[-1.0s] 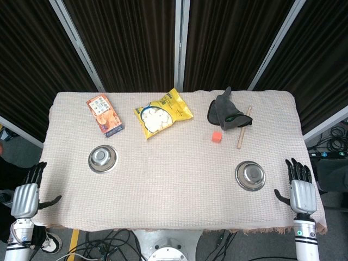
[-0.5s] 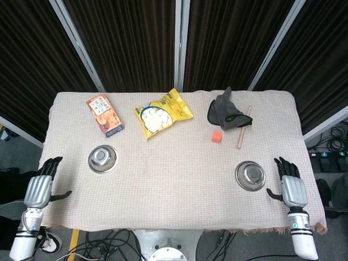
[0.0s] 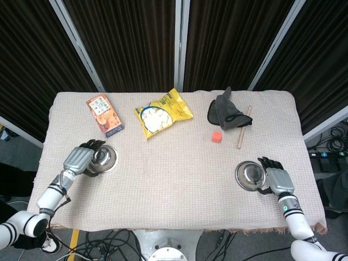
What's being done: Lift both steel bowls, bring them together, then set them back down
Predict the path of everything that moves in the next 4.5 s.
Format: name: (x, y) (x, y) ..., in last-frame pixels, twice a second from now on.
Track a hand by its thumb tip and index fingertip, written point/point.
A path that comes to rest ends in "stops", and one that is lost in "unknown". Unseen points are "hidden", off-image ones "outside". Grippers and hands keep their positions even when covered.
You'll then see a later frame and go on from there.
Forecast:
steel bowl: (103, 159) (103, 159) (104, 158) (117, 152) (138, 140) (153, 136) (152, 133) (134, 134) (108, 153) (105, 159)
steel bowl: (250, 176) (250, 176) (250, 174) (236, 160) (208, 138) (176, 134) (167, 133) (185, 139) (242, 167) (246, 173)
left robot hand: (98, 175)/(105, 142) (99, 173)/(111, 145) (102, 171)/(110, 146) (117, 166)/(120, 139) (143, 158)/(140, 125) (157, 155)/(153, 119) (157, 151)/(153, 115) (135, 152)/(132, 118) (104, 166)/(112, 142) (100, 171)/(110, 147)
right robot hand: (258, 189)/(258, 158) (254, 190)/(253, 161) (253, 187)/(252, 161) (238, 174)/(238, 149) (206, 155)/(211, 126) (173, 151)/(179, 120) (164, 152)/(169, 120) (187, 156)/(191, 125) (246, 181)/(247, 157) (250, 185)/(251, 163)

